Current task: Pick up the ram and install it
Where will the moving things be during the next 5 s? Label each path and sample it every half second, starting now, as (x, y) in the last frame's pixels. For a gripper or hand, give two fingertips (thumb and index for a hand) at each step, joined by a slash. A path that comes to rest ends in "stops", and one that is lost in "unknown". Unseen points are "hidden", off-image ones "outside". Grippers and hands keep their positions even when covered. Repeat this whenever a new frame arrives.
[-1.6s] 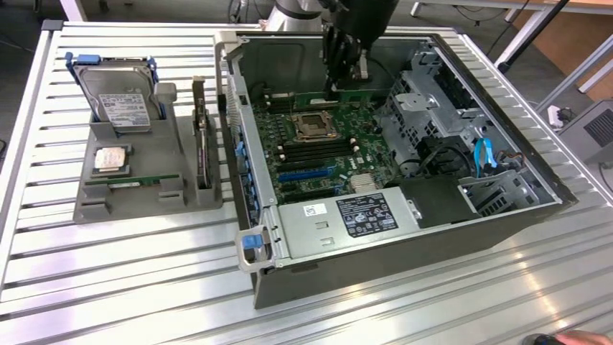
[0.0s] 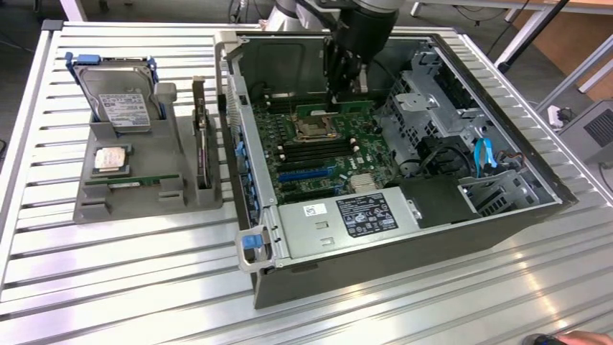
green RAM stick: (331, 109) (330, 116) (329, 122) (328, 128) (326, 133) (322, 135) (320, 136) (319, 137) (319, 140) (318, 144) (318, 146)
black robot gripper: (331, 109)/(331, 105) (330, 116)/(330, 112) (329, 122)/(329, 118) (328, 128)/(328, 125) (326, 133)/(326, 129) (322, 135)/(322, 131) (320, 136)/(320, 132) (319, 136)/(319, 132) (318, 140)/(318, 136) (318, 144)/(318, 140) (318, 146)/(318, 142)

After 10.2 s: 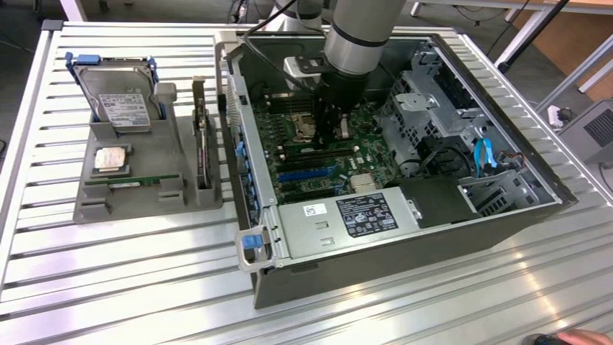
operator's hand: (571, 344)/(556, 334) (571, 344)/(556, 334) (571, 344)/(556, 334) (571, 344)/(556, 334) (572, 344)/(552, 333) (574, 344)/(548, 332) stops

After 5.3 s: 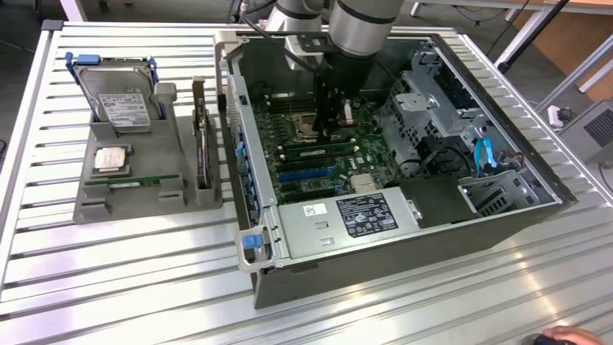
black robot gripper: (322, 140)/(320, 130) (323, 134)/(322, 124) (325, 129)/(323, 120) (324, 127)/(323, 122) (324, 127)/(324, 123) (324, 127)/(324, 123) (332, 125)/(332, 121) (346, 122)/(346, 118) (355, 119)/(355, 115) stops
operator's hand: (577, 343)/(544, 333) (577, 343)/(543, 333) (577, 343)/(542, 333) outside outside outside (571, 344)/(556, 334) (571, 344)/(551, 334) (572, 344)/(556, 335) stops

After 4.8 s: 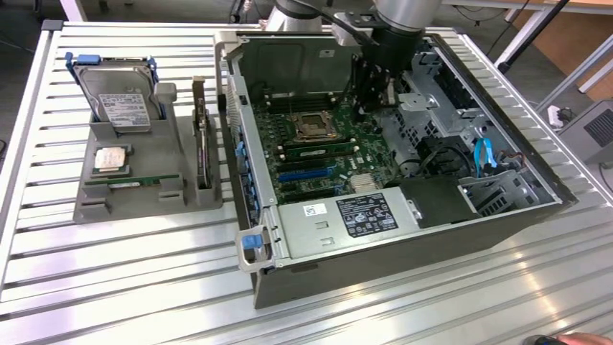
black robot gripper: (357, 122)/(356, 118) (356, 127)/(355, 123) (355, 132)/(354, 128) (354, 136)/(353, 132) (354, 137)/(353, 134) (353, 140)/(352, 136) (351, 143)/(351, 139) stops

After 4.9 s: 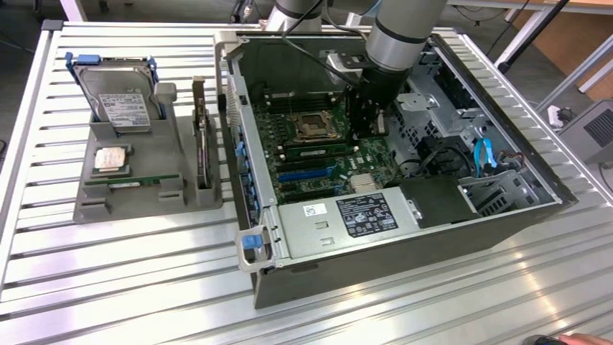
black robot gripper: (351, 146)/(350, 142) (353, 141)/(352, 137) (353, 139)/(352, 135) (352, 139)/(351, 135) (344, 140)/(343, 136) (335, 141)/(334, 137) (325, 142)/(324, 138) (315, 143)/(314, 139) (304, 144)/(304, 140) (296, 145)/(296, 141) (295, 147)/(295, 143)

